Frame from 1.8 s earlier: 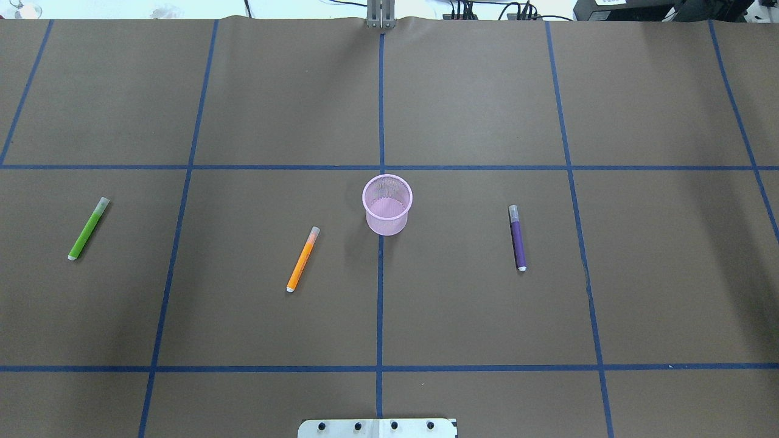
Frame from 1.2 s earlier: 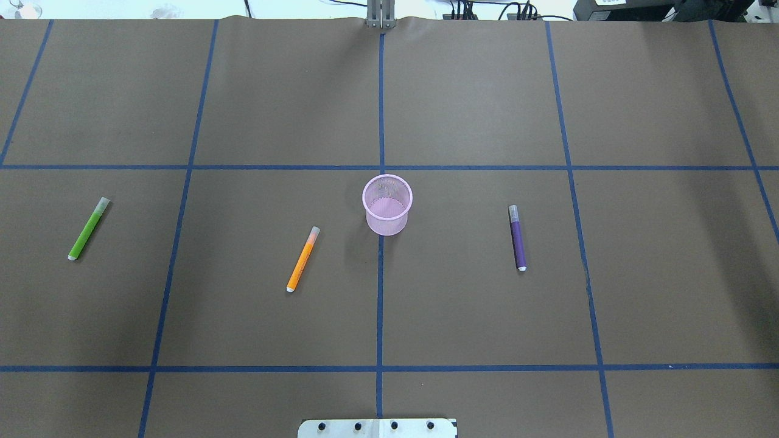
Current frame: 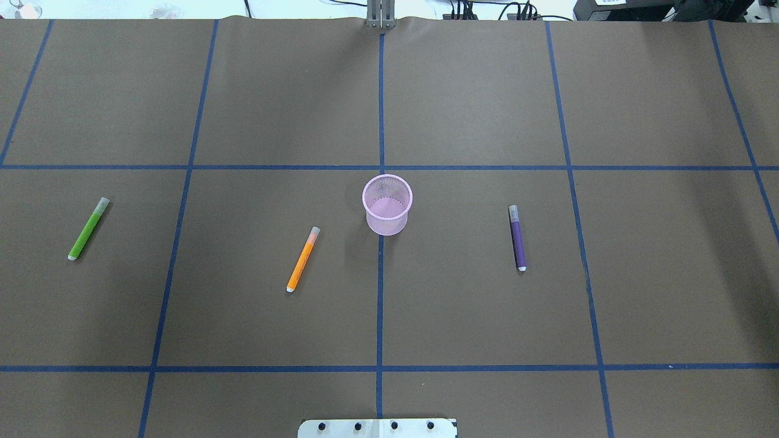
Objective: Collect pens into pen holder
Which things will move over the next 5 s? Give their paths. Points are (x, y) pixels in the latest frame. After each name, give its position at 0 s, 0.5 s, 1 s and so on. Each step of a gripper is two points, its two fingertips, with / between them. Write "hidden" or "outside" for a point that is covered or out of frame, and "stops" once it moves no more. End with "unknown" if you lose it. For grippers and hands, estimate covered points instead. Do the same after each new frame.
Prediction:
robot's left gripper: outside (1, 183)/(46, 193) (45, 202)/(88, 211) (64, 204)/(105, 214) (78, 209)/(115, 218) (85, 211)/(114, 219) (90, 213)/(111, 219) (90, 214)/(110, 219) (91, 215)/(109, 219) (97, 216)/(105, 218) (108, 200)/(116, 202)

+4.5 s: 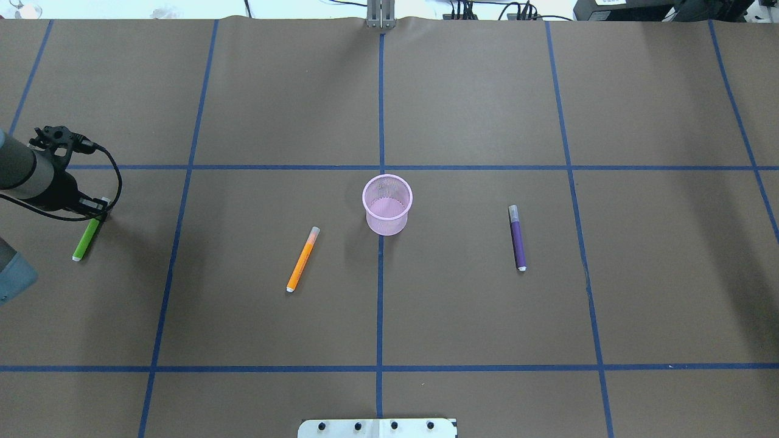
green pen: (90, 230) (93, 227) (122, 188) (152, 147) (169, 126) (175, 121) stops
robot's left gripper: (97, 216)/(105, 218) (107, 204)/(114, 206) (130, 153)/(139, 155) (161, 123)/(169, 124) (174, 107)/(182, 109) stops

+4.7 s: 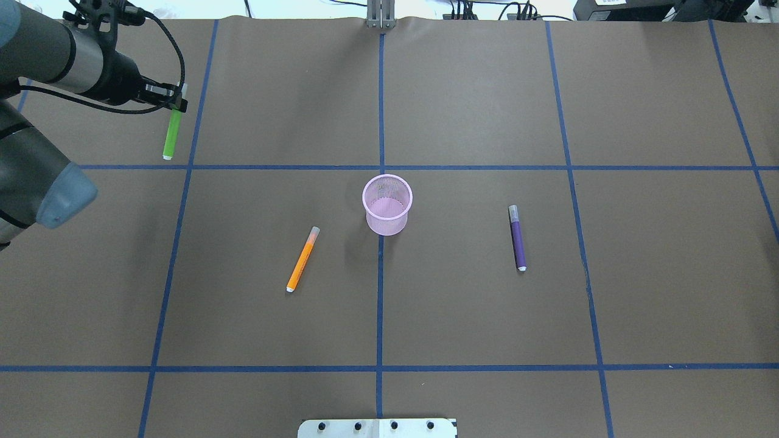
green pen: (177, 122) (177, 122) (177, 122) (177, 122) (177, 121) (177, 121) (177, 120) (185, 114) (214, 93) (259, 101) (339, 137)
robot's left gripper: (178, 105)/(186, 107) (178, 105)/(186, 107) (178, 105)/(186, 107) (178, 105)/(186, 107) (177, 105)/(186, 106) (177, 104)/(186, 106) (177, 105)/(185, 106) (184, 98)/(192, 99) (205, 67)/(214, 69) (277, 94)/(286, 95) (342, 127)/(351, 128)
robot's right gripper: outside outside outside outside outside outside outside outside outside (774, 137)/outside (752, 105)/(758, 103)

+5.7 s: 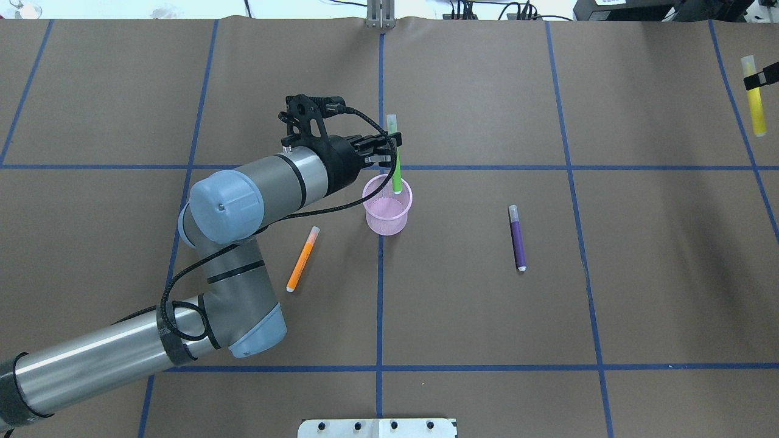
green pen: (394, 155) (391, 162) (389, 171) (393, 197) stops
yellow pen: (753, 96) (753, 95) (753, 95) (751, 90) (738, 61) (726, 31) (715, 15) (665, 37) (617, 63) (573, 89) (538, 108)
robot's left gripper: (393, 137)/(401, 138) (389, 146)/(397, 147) (387, 153)/(394, 155) (382, 159)/(405, 163) (373, 148)/(409, 154) (330, 132)/(368, 134) (293, 164)/(336, 166) (295, 195)/(336, 202) (296, 214)/(335, 224) (290, 222)/(329, 234) (287, 230)/(328, 242)
robot's right gripper: (743, 87)/(749, 85) (742, 86)/(749, 84) (742, 86)/(749, 84) (741, 82)/(747, 80) (728, 48)/(734, 46) (713, 9)/(720, 8) outside (660, 23)/(666, 23) (595, 65)/(600, 64) (554, 87)/(560, 87) (533, 98)/(539, 97)

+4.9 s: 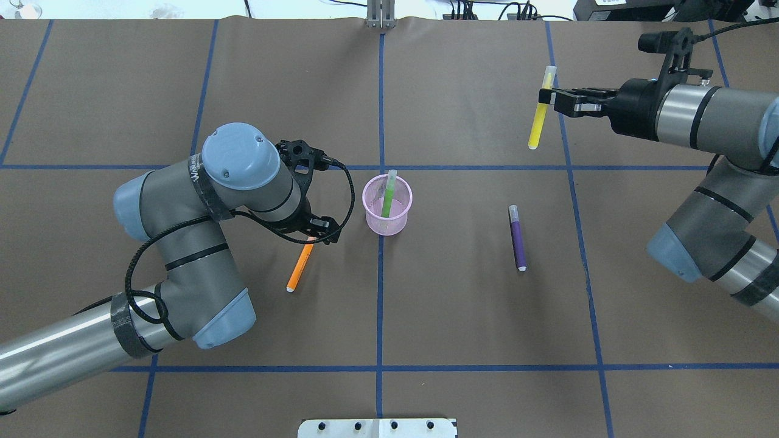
orange pen: (303, 259) (303, 259) (303, 259) (303, 259) (303, 259) (303, 259) (303, 259) (307, 260) (298, 227) (285, 182) (263, 159)
yellow pen: (542, 107) (530, 110) (521, 112) (520, 113) (520, 113) (520, 112) (519, 111) (519, 111) (490, 110) (447, 113) (387, 152)
robot's left gripper: (287, 227)/(329, 239) (290, 237)/(328, 249) (297, 241)/(327, 251) (298, 240)/(326, 249) (301, 242)/(323, 249) (302, 245)/(321, 251) (306, 245)/(318, 249) (310, 245)/(318, 247) (310, 214)/(318, 216) (288, 164)/(297, 167) (268, 143)/(276, 146)
robot's right gripper: (538, 96)/(544, 95) (523, 99)/(529, 98) (517, 101)/(522, 100) (516, 102)/(521, 101) (515, 101)/(521, 100) (515, 101)/(521, 100) (515, 100)/(521, 99) (515, 99)/(521, 98) (504, 93)/(510, 92) (443, 101)/(450, 100) (383, 141)/(391, 138)

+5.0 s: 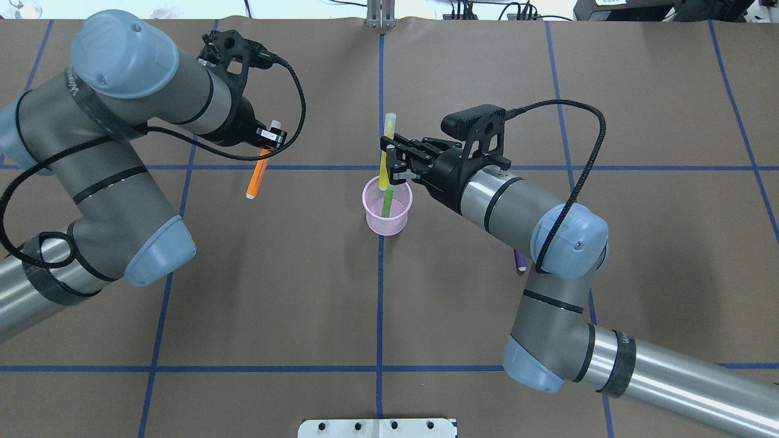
orange pen: (263, 159) (261, 158) (260, 156) (256, 135) (248, 93) (249, 85) (296, 117) (328, 141) (351, 145) (364, 146) (372, 146)
yellow pen: (387, 152) (386, 162) (388, 172) (389, 197) stops
robot's left gripper: (268, 143)/(276, 146) (265, 143)/(273, 145) (265, 139)/(273, 142) (262, 120)/(270, 122) (248, 74)/(258, 75) (254, 70)/(264, 70) (296, 103)/(305, 102) (329, 124)/(338, 124) (355, 127)/(364, 127) (363, 129)/(372, 129) (370, 129)/(379, 129)
robot's right gripper: (383, 140)/(391, 138) (382, 154)/(390, 152) (375, 164)/(392, 159) (364, 167)/(410, 154) (423, 155)/(471, 150) (480, 161)/(529, 163) (494, 179)/(543, 182) (500, 193)/(546, 194) (490, 201)/(533, 201) (489, 210)/(532, 210) (489, 220)/(531, 221)

